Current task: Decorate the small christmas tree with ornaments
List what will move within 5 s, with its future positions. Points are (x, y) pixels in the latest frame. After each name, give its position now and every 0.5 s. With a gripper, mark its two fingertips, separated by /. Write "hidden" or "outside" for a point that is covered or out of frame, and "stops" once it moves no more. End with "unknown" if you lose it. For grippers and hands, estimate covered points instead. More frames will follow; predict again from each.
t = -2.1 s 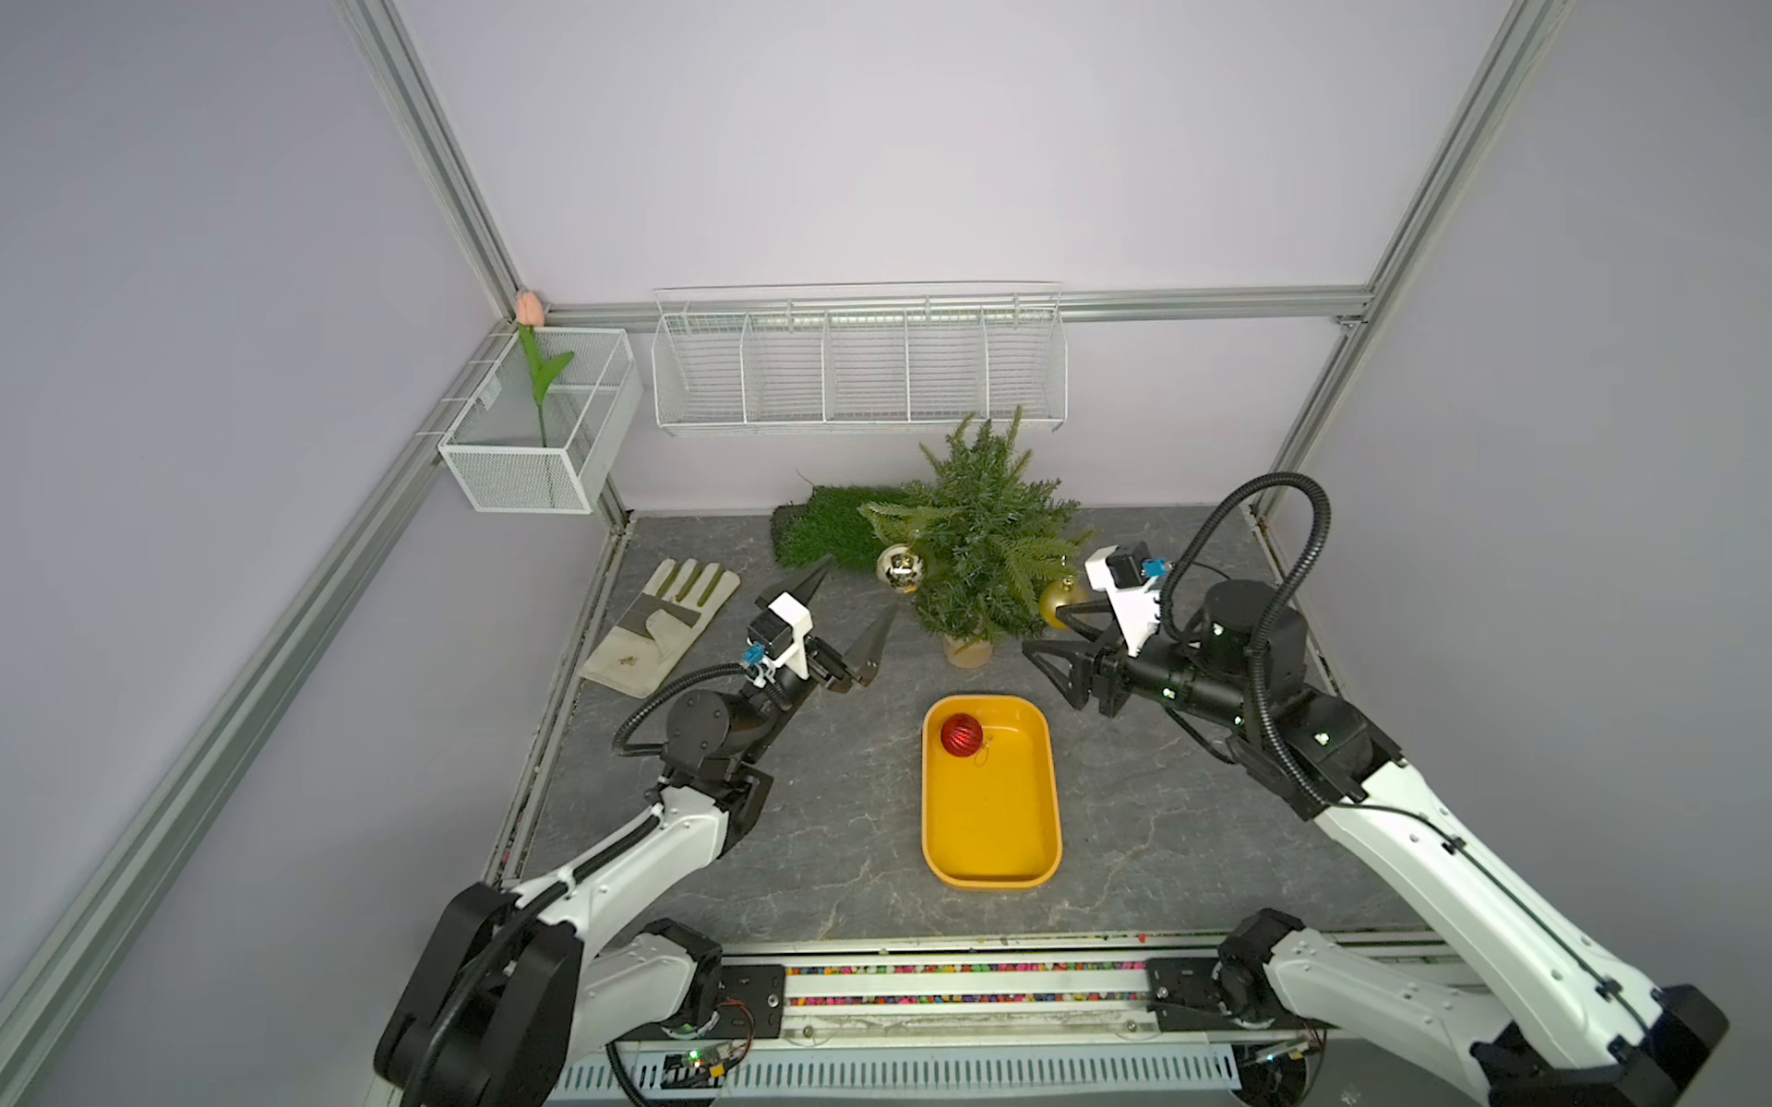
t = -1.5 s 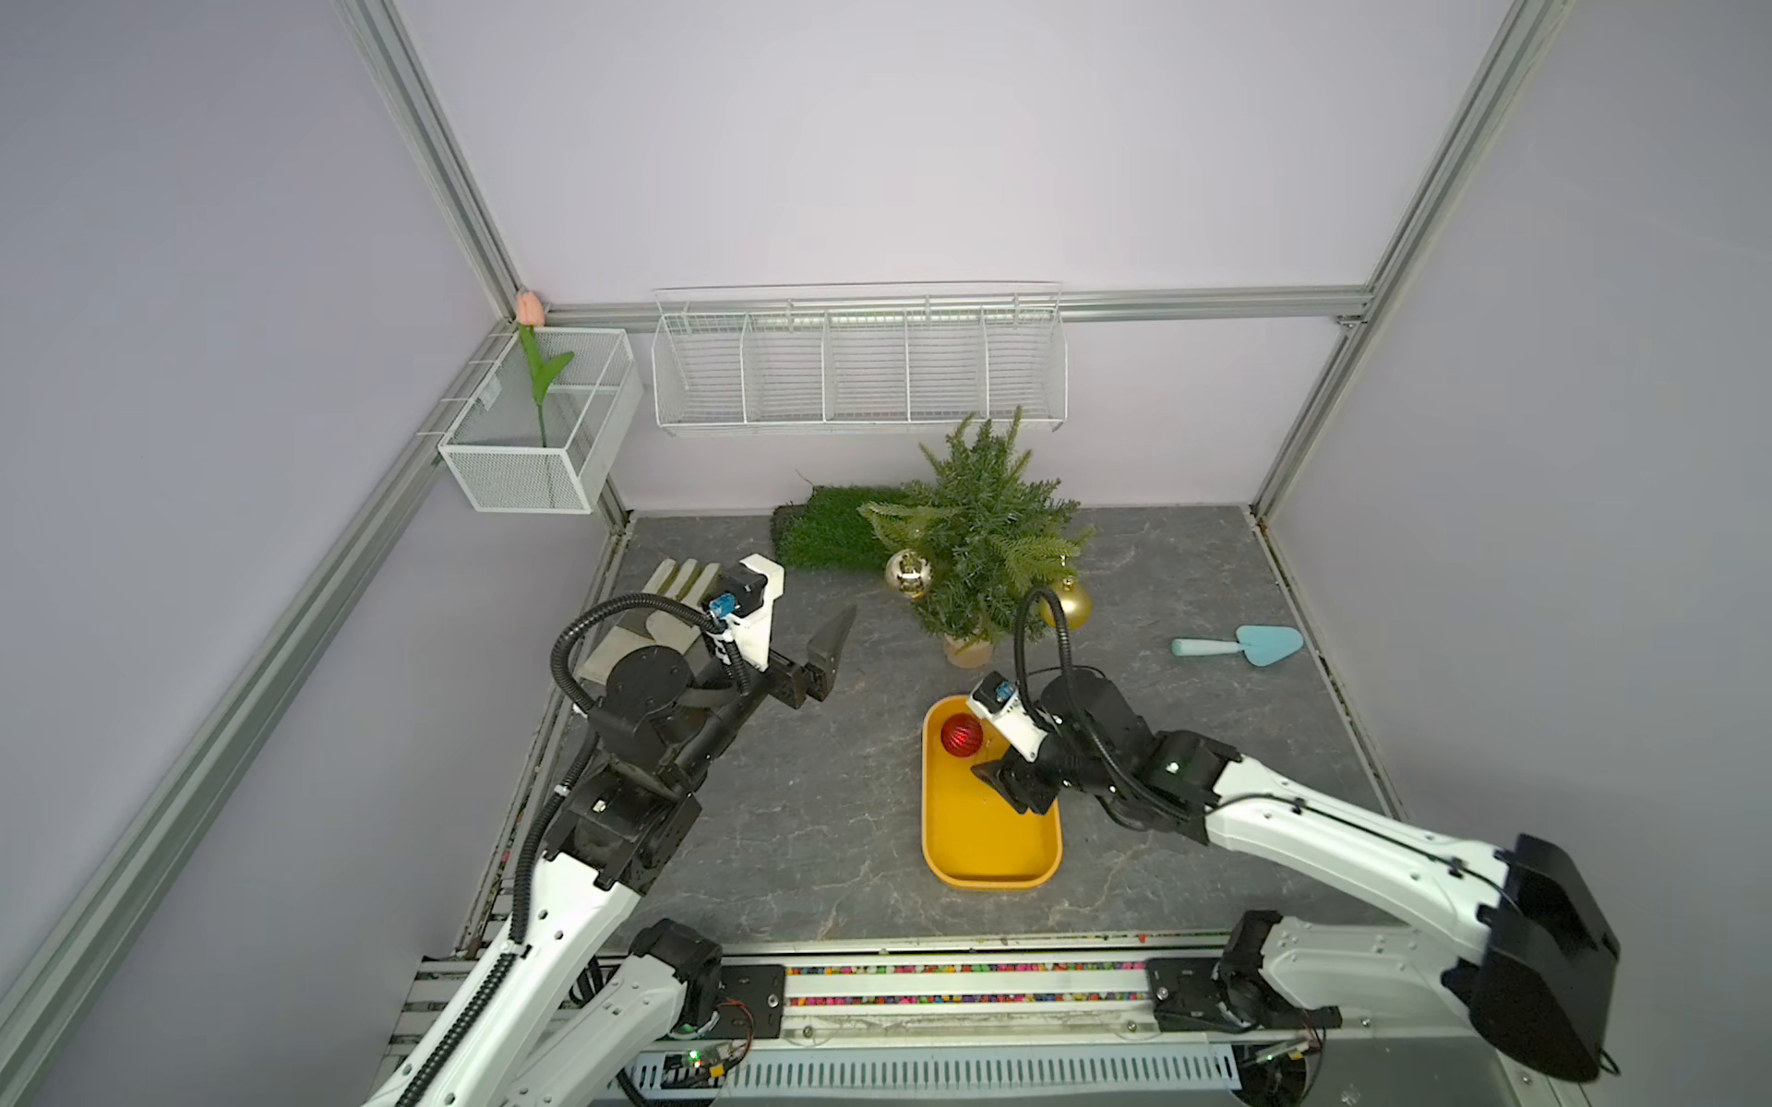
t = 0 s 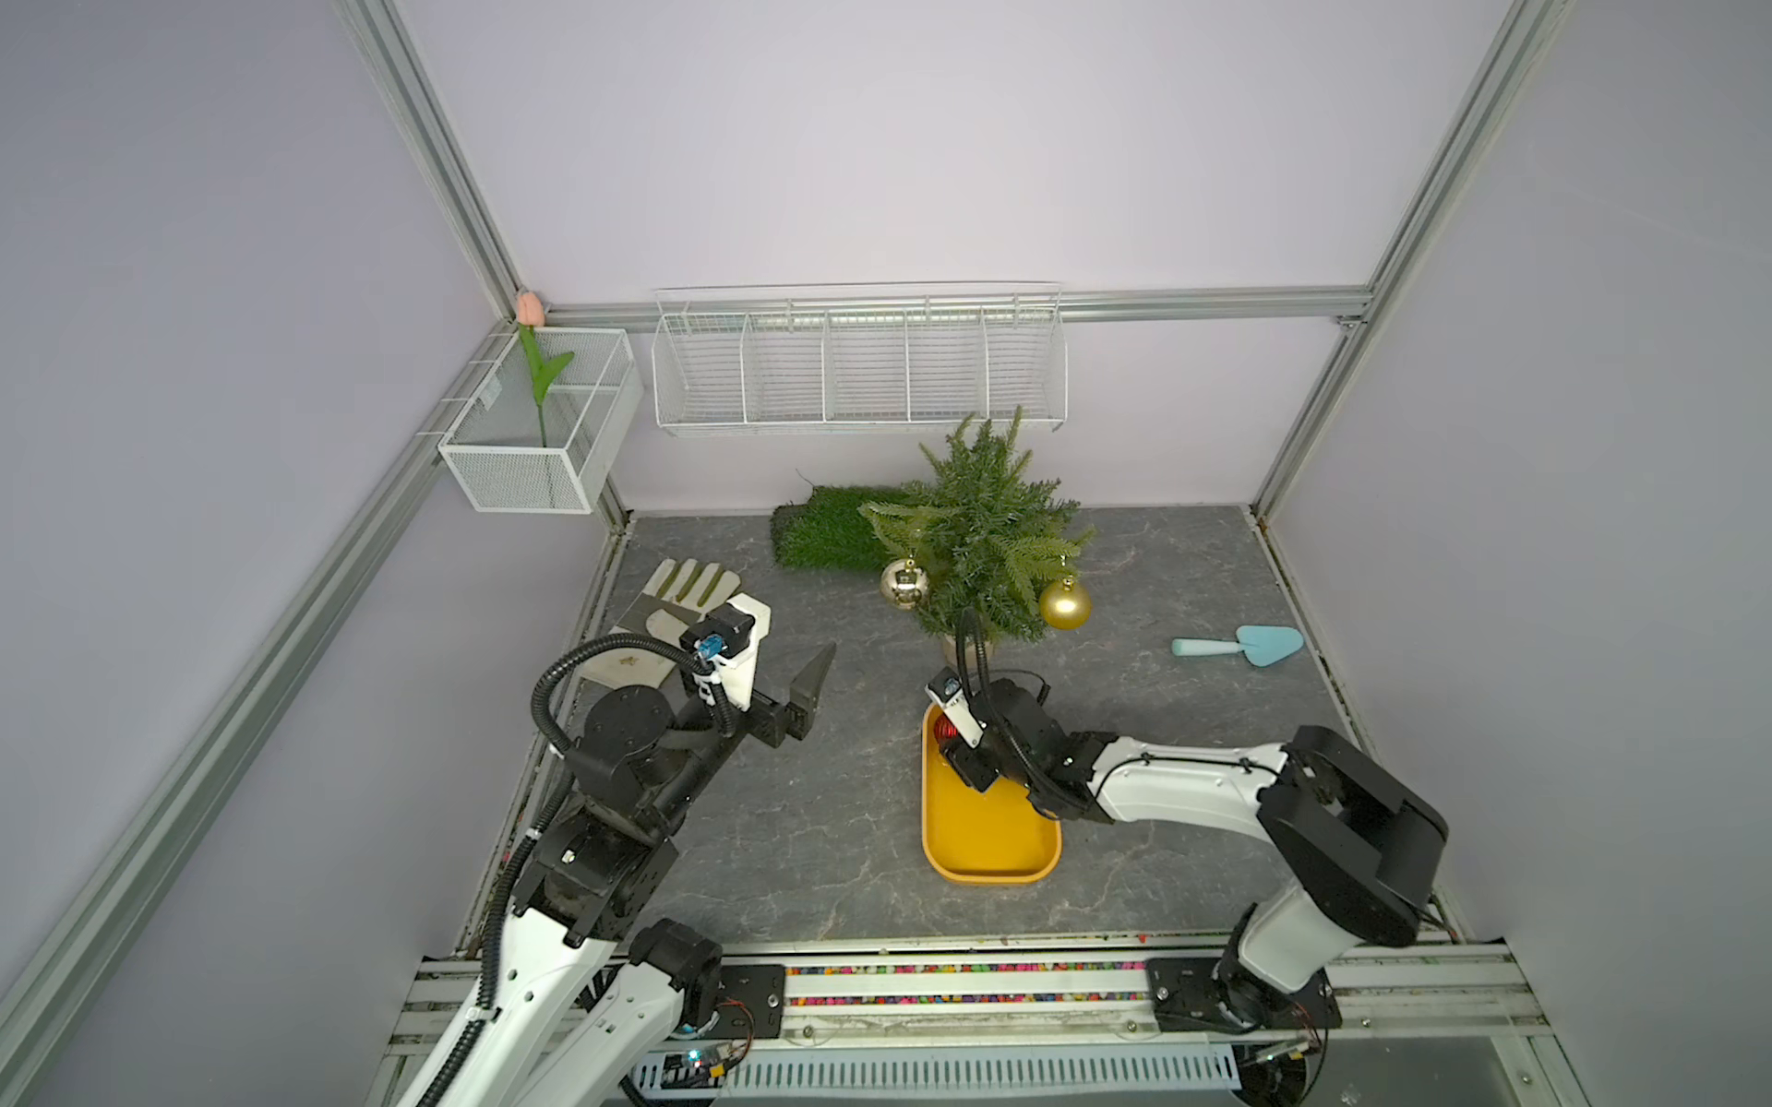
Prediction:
red ball ornament: (952, 733) (950, 731) (952, 731) (958, 728) (962, 713) (983, 650) (991, 611) (991, 614) (995, 618) (1003, 628) (1008, 655)
robot's left gripper: (758, 607)/(830, 646) (782, 613)/(846, 658) (781, 611)/(845, 657) (778, 613)/(843, 659) (784, 614)/(847, 661) (849, 618)/(904, 685) (946, 613)/(1006, 696) (960, 586)/(1018, 652) (971, 588)/(1024, 653) (983, 598)/(1022, 649) (997, 633)/(1025, 689)
robot's right gripper: (935, 734)/(967, 704) (950, 715)/(988, 690) (935, 730)/(984, 723) (933, 726)/(973, 724) (940, 710)/(975, 708) (972, 654)/(1001, 650) (984, 620)/(1004, 610) (985, 627)/(1003, 616) (992, 628)/(1010, 617) (996, 635)/(1014, 622) (1023, 652)/(1057, 619)

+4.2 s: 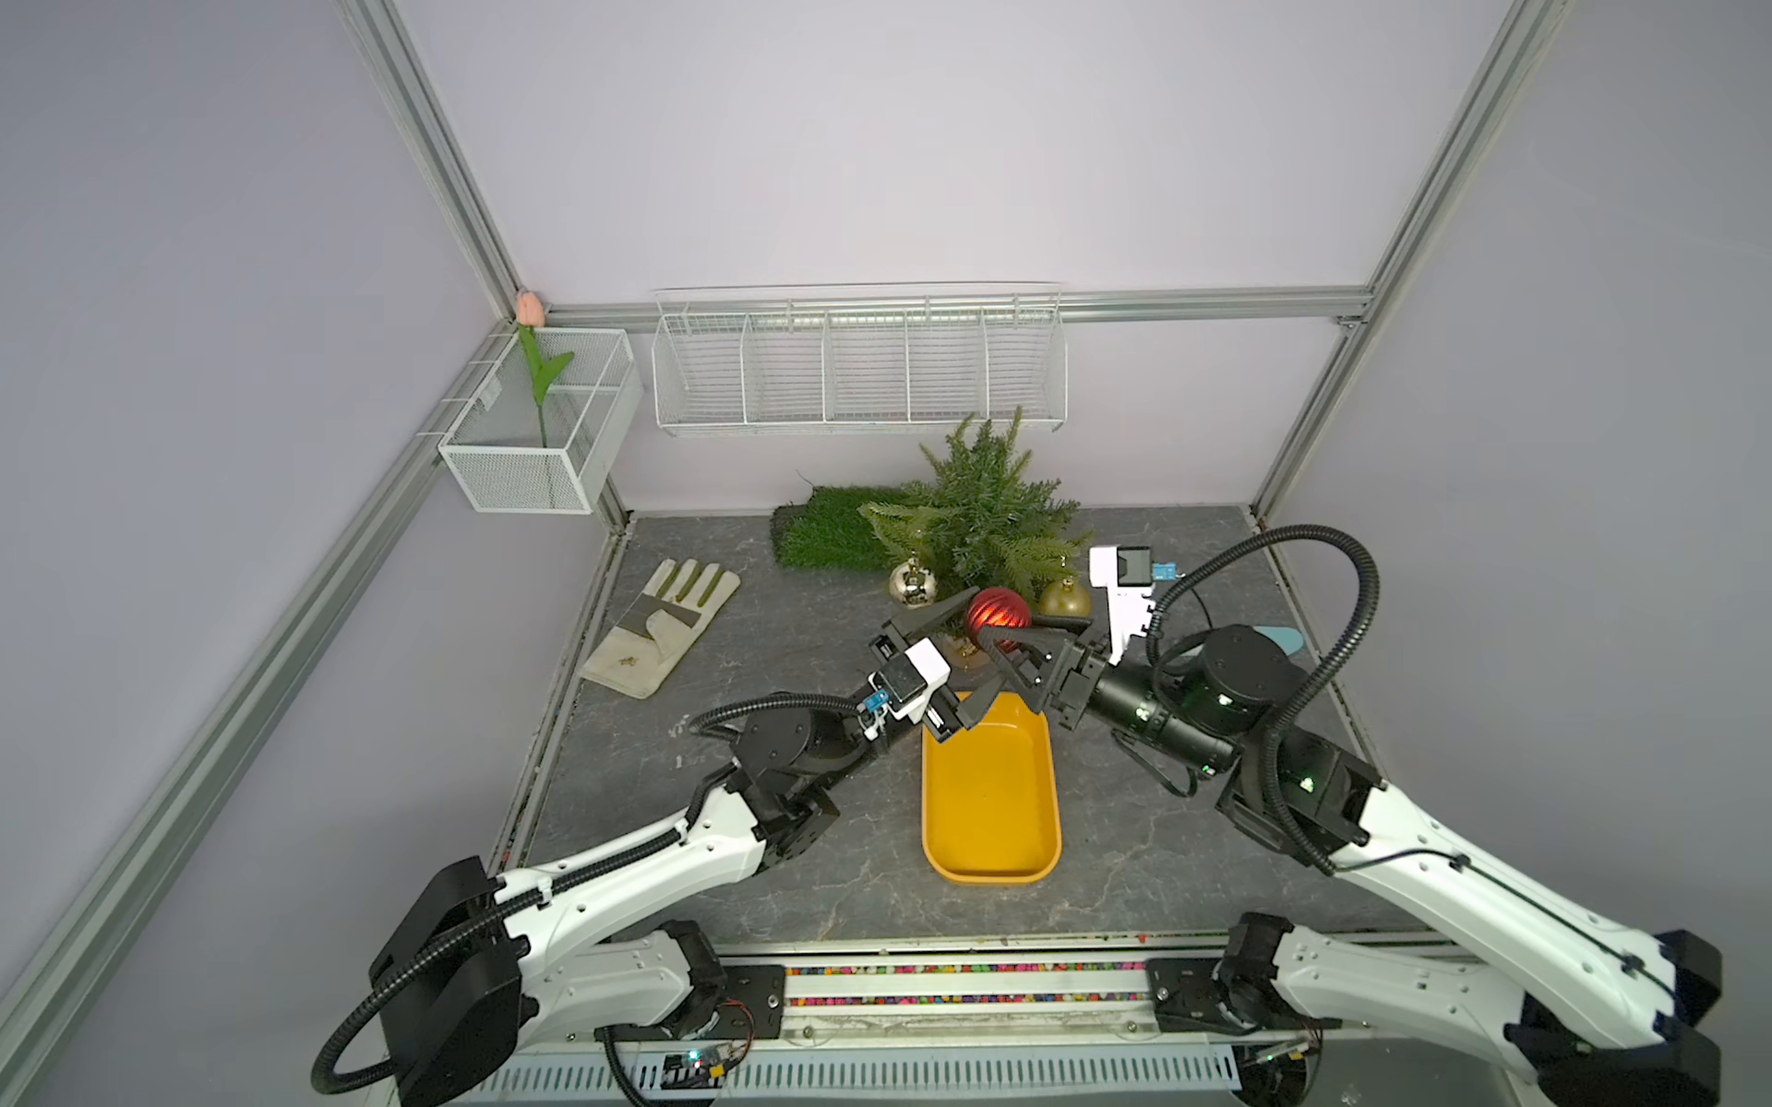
red ball ornament: (997, 620) (1009, 635) (1006, 676) (1002, 704) (1005, 702) (1046, 640) (1070, 524) (1042, 451) (1026, 412) stops
robot's left gripper: (978, 593)/(1026, 655) (989, 606)/(1025, 657) (992, 657)/(1015, 718) (995, 675)/(1014, 736) (995, 673)/(1014, 736) (930, 649)/(978, 745) (836, 635)/(904, 712) (794, 647)/(867, 717) (795, 648)/(867, 718) (833, 658)/(893, 727) (831, 655)/(893, 723)
robot's right gripper: (992, 631)/(1010, 619) (993, 646)/(1022, 624) (1031, 693)/(1049, 647) (1002, 728)/(1009, 696) (994, 725)/(1001, 704) (1034, 655)/(1055, 638) (1060, 526)/(1082, 520) (1040, 413)/(1054, 414) (1018, 410)/(1030, 413) stops

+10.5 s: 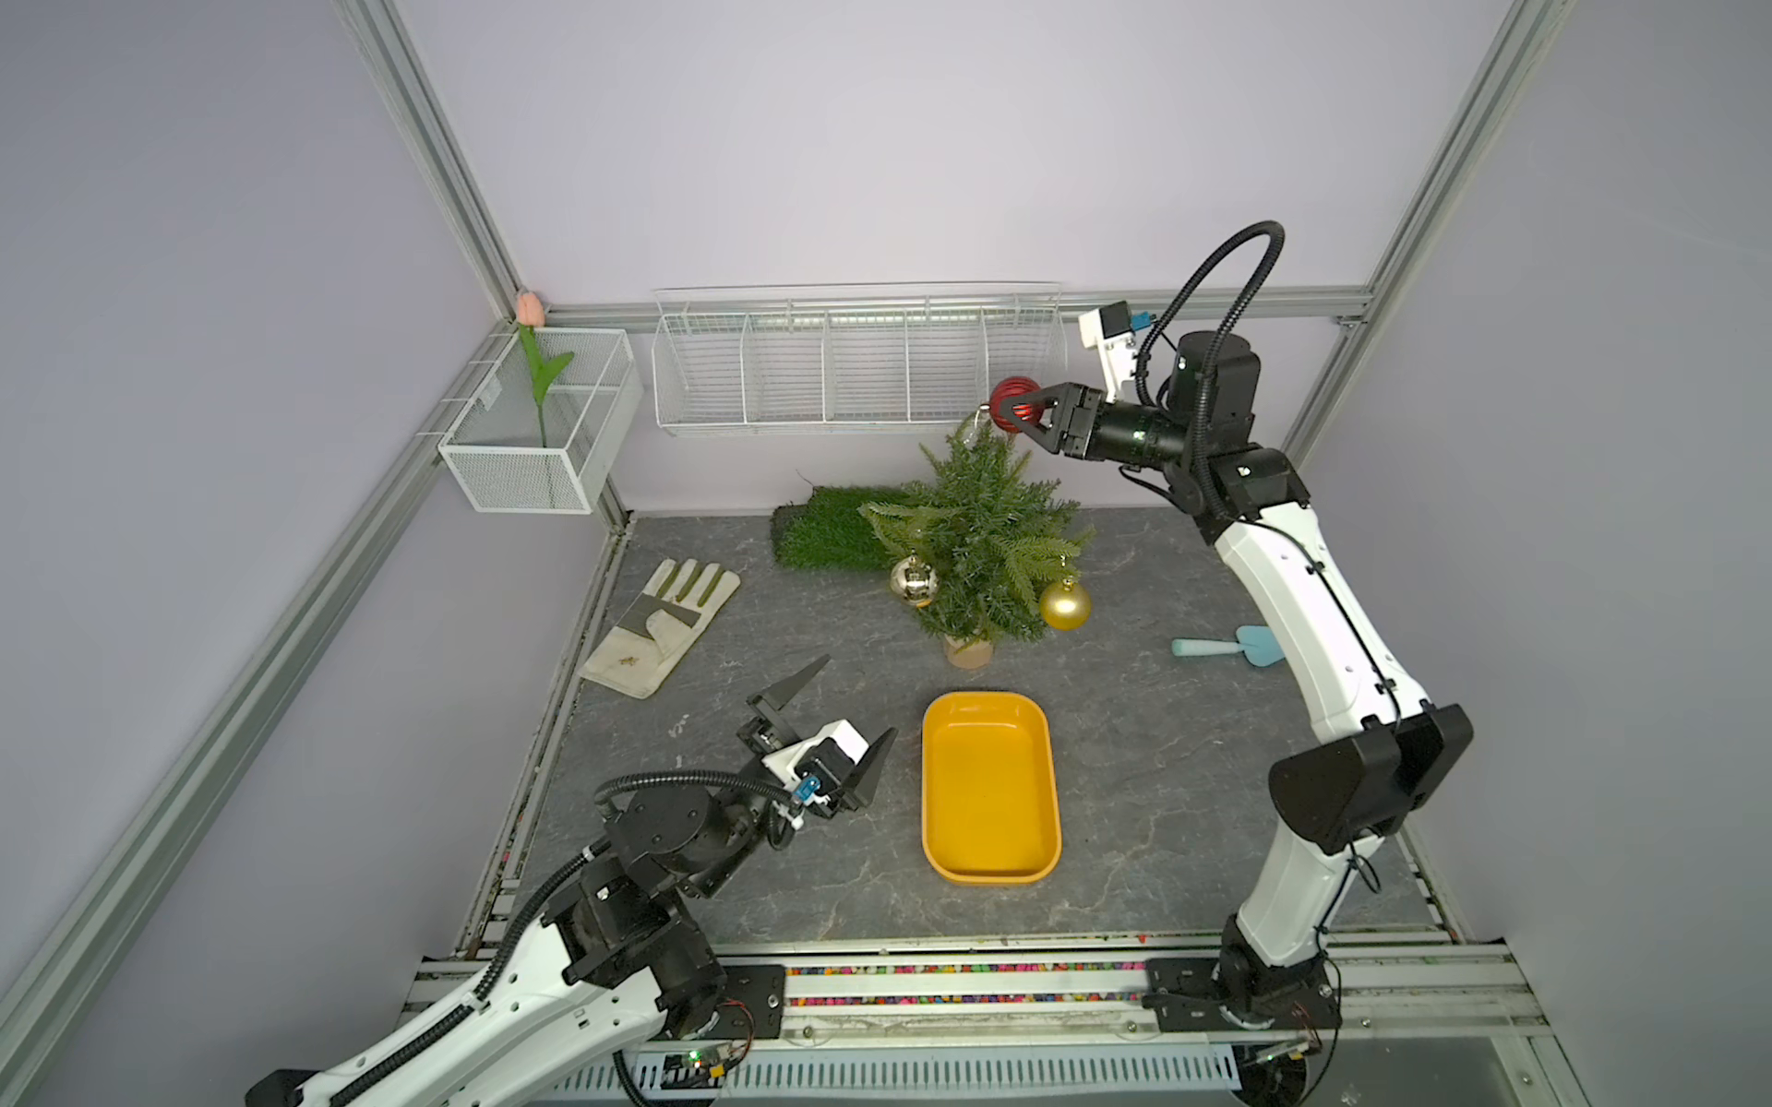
red ball ornament: (1016, 404) (995, 405) (975, 407) (980, 423) (986, 426) (983, 422) (999, 419) (1014, 417) stops
robot's left gripper: (830, 658)/(892, 727) (828, 658)/(891, 728) (825, 658)/(889, 728) (826, 659)/(889, 729) (827, 659)/(890, 730) (824, 660)/(888, 731) (825, 540)/(901, 590) (886, 434)/(948, 471) (953, 412)/(989, 434) (978, 417)/(1004, 431) (991, 413)/(1001, 418)
robot's right gripper: (1008, 399)/(1026, 401) (991, 395)/(1008, 397) (964, 402)/(988, 402) (968, 420)/(994, 418) (974, 422)/(1002, 419) (971, 420)/(999, 415) (992, 411)/(1024, 403) (1002, 424)/(1034, 415) stops

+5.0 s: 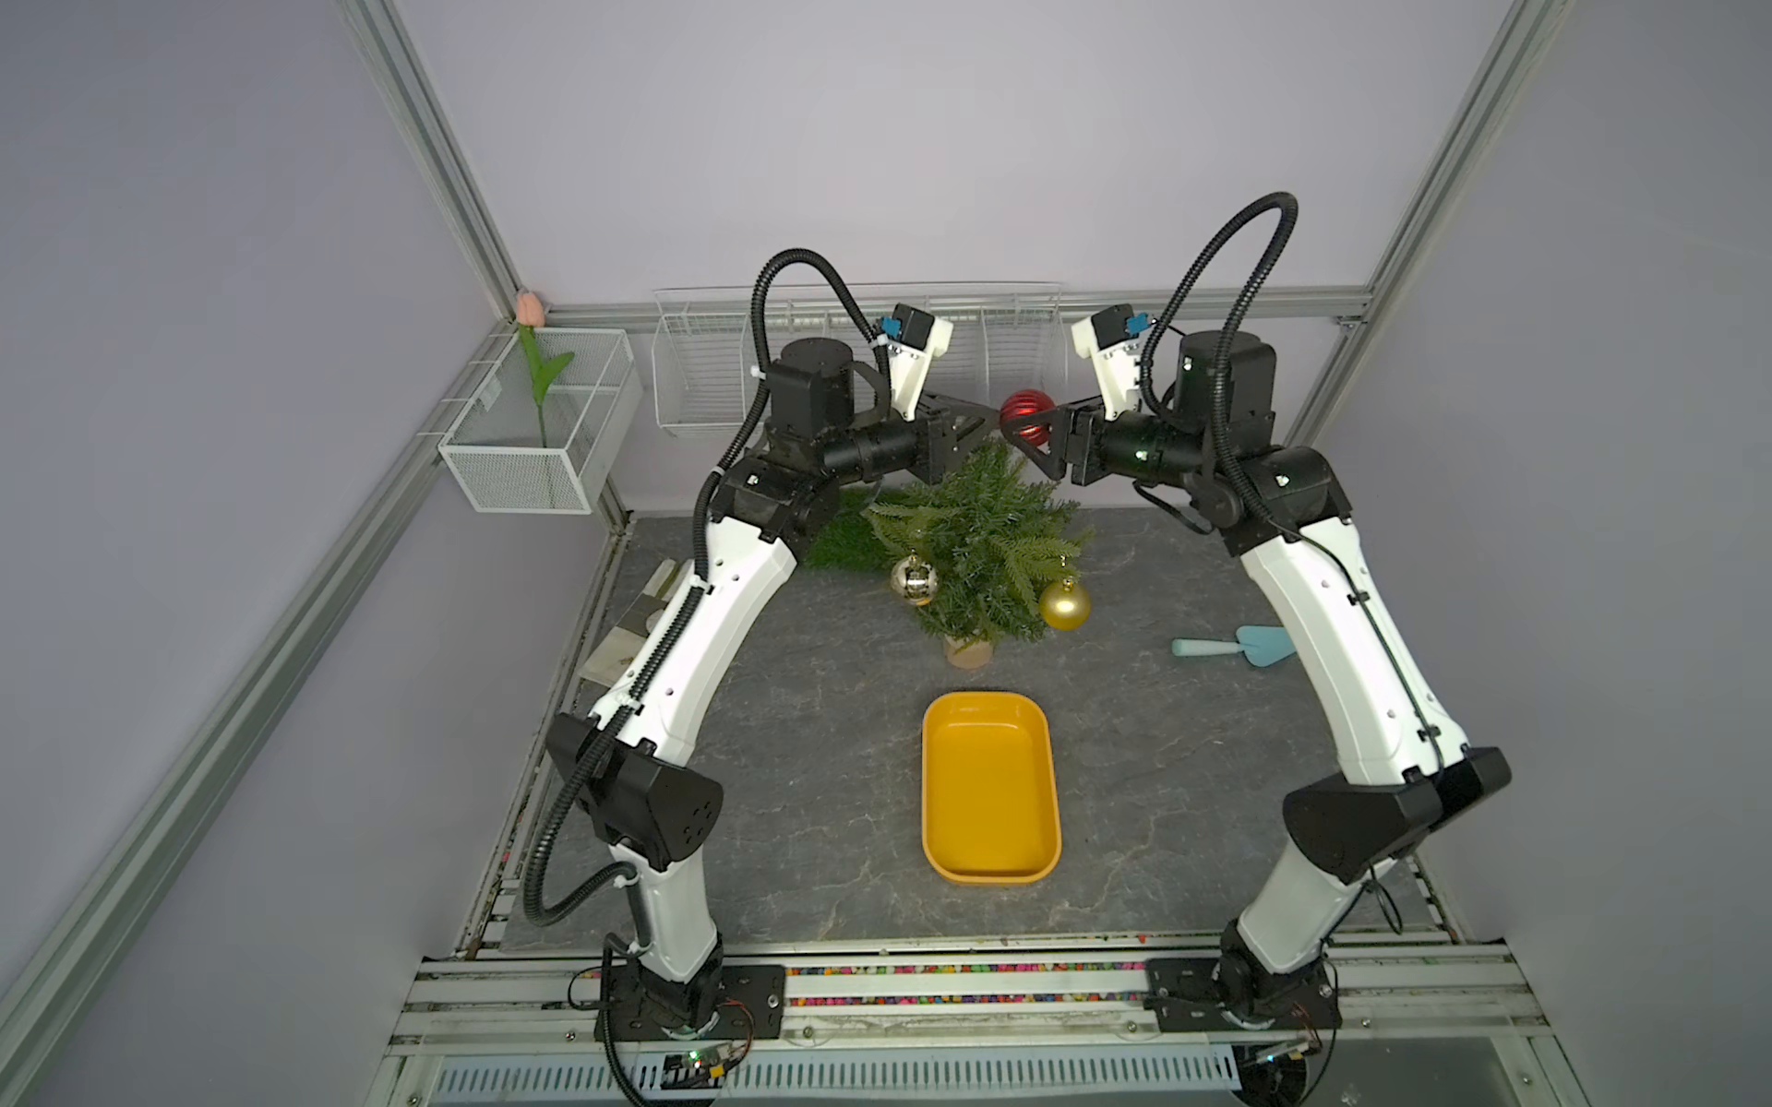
red ball ornament: (1027, 418) (1030, 415) (1044, 423) (1047, 427) (1045, 432) stops
robot's left gripper: (991, 413)/(1001, 418) (993, 413)/(1002, 418) (990, 415)/(992, 416) (980, 421)/(983, 421) (981, 431)/(983, 432) (974, 433)/(976, 434) (972, 441)/(975, 442) (976, 446)/(979, 447) (978, 448)/(980, 449) (977, 440)/(980, 441) (972, 433)/(974, 434)
robot's right gripper: (1015, 420)/(1046, 410) (1018, 417)/(1049, 407) (1034, 426)/(1066, 417) (1041, 433)/(1073, 425) (1034, 432)/(1063, 425) (1022, 440)/(1052, 433) (1023, 439)/(1052, 433) (1022, 452)/(1053, 445) (1022, 462)/(1052, 456) (1032, 441)/(1062, 435) (1028, 430)/(1059, 424)

